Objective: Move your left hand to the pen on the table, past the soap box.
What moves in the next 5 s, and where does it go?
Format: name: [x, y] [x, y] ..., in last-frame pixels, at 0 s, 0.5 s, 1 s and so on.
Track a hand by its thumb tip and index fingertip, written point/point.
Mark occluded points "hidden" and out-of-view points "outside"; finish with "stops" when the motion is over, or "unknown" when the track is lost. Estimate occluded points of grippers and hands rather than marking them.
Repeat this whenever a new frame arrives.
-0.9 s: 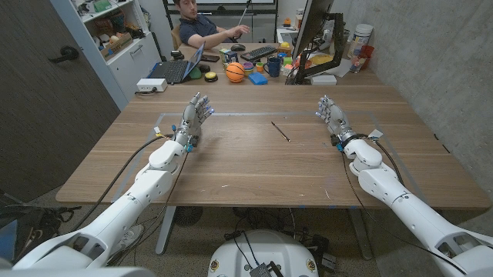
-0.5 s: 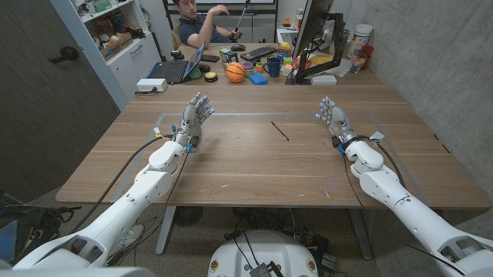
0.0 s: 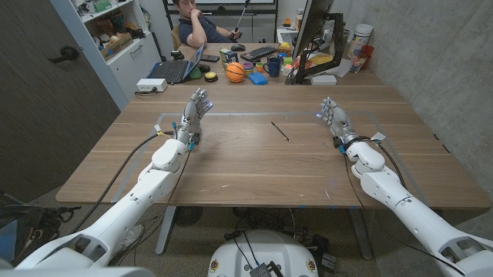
left robot hand: [212, 105]/[206, 92] [212, 93]/[206, 77] [216, 71]/[209, 57] [226, 51]/[216, 40] [240, 54]/[232, 32] [256, 62]/[247, 32] [259, 69]/[256, 35] [264, 75]/[265, 39] [274, 81]/[275, 46] [281, 90]/[284, 57] [286, 101]/[292, 68]

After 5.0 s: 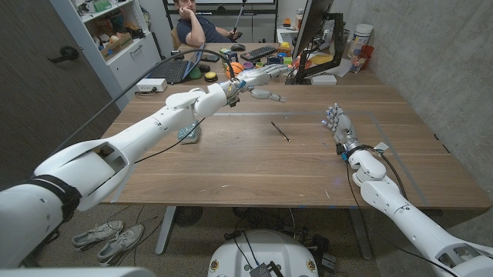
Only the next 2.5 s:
left robot hand: [286, 101]/[292, 68] [287, 109]/[295, 78] [287, 116]/[294, 86] [286, 121]/[294, 93] [283, 123]/[294, 98] [281, 124]/[294, 102]

